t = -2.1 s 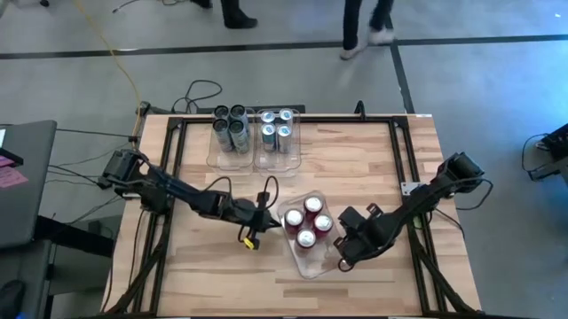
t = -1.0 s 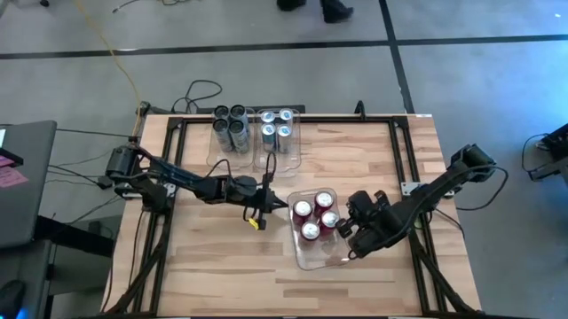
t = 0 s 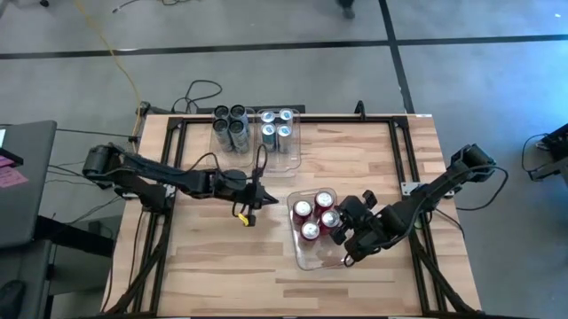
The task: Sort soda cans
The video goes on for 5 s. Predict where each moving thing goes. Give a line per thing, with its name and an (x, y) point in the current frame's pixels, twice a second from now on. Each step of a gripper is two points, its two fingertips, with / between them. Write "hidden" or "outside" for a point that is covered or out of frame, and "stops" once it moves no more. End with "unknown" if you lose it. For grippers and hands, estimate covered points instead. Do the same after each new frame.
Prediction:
robot's left gripper: (278, 202)/(278, 202) (271, 208)/(271, 208) (286, 219)/(286, 219) (297, 221)/(297, 221) (292, 216)/(292, 216) (274, 209)/(274, 209) (265, 207)/(265, 207) (265, 207)/(265, 207) (265, 207)/(265, 207) (267, 209)/(267, 209) (286, 220)/(286, 220)
robot's right gripper: (334, 207)/(334, 207) (338, 218)/(338, 218) (340, 232)/(340, 232) (345, 256)/(345, 256) (347, 274)/(347, 274) (333, 272)/(334, 259) (332, 282)/(333, 272) (328, 302)/(328, 302) (326, 299)/(326, 299) (320, 299)/(320, 299) (332, 298)/(332, 298)

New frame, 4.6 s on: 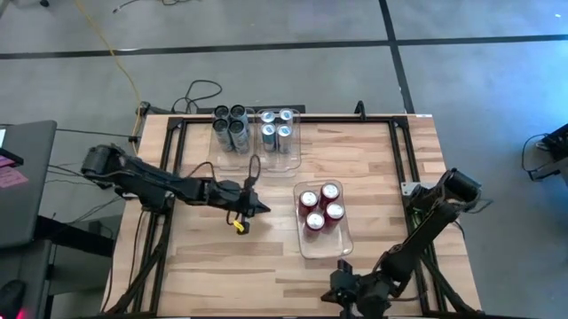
clear plastic bin of red soda cans: (322, 219) (322, 219) (326, 216) (328, 214) (328, 212) (327, 200) (326, 186) (325, 174) (325, 162) (324, 150) (324, 145)
robot's left gripper: (270, 211)/(270, 211) (290, 221)/(290, 221) (301, 210)/(301, 210) (298, 209)/(298, 209) (286, 214)/(286, 214) (263, 204)/(263, 204) (246, 201)/(246, 201) (245, 200)/(245, 200) stops
robot's right gripper: (322, 301)/(322, 301) (332, 295)/(332, 295) (333, 288)/(333, 288) (331, 274)/(331, 274) (329, 257)/(329, 257) (332, 242)/(332, 242) (330, 224)/(330, 224) (329, 208)/(329, 208) (328, 195)/(328, 195) (326, 181)/(326, 181) (322, 171)/(322, 171)

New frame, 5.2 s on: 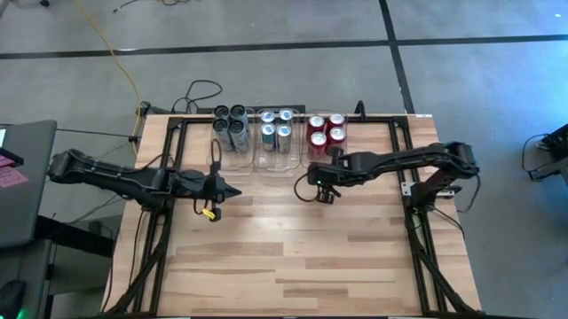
robot's left gripper: (242, 193)/(242, 193) (226, 182)/(226, 182) (222, 180)/(222, 180) (220, 182)/(220, 182) (220, 182)/(220, 182) (219, 182)/(219, 182) (216, 180)/(216, 180) stops
robot's right gripper: (319, 174)/(319, 174) (345, 146)/(345, 146) (359, 132)/(359, 132) (350, 129)/(350, 129) (344, 122)/(344, 122) (345, 121)/(345, 121) (353, 129)/(353, 129) (351, 164)/(351, 164) (334, 182)/(334, 182) (333, 170)/(333, 170) (332, 168)/(332, 168)

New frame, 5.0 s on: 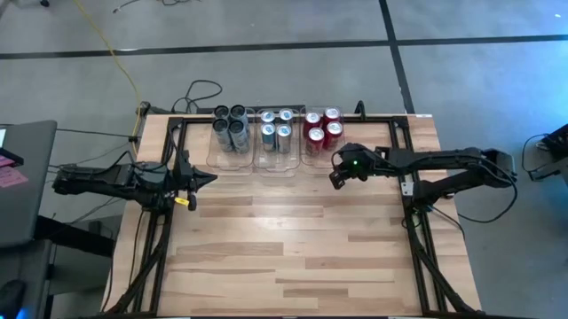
robot's left gripper: (218, 177)/(218, 177) (219, 175)/(219, 175) (223, 177)/(223, 177) (228, 179)/(228, 179) (231, 178)/(231, 178) (232, 179)/(232, 179) (226, 181)/(226, 181) (223, 182)/(223, 182) (224, 188)/(224, 188) stops
robot's right gripper: (333, 167)/(333, 167) (325, 178)/(325, 178) (346, 173)/(346, 173) (356, 169)/(356, 169) (348, 177)/(348, 177) (348, 178)/(348, 178) (348, 178)/(348, 178) (347, 182)/(347, 182) (347, 183)/(347, 183) (348, 182)/(348, 182) (356, 184)/(356, 184)

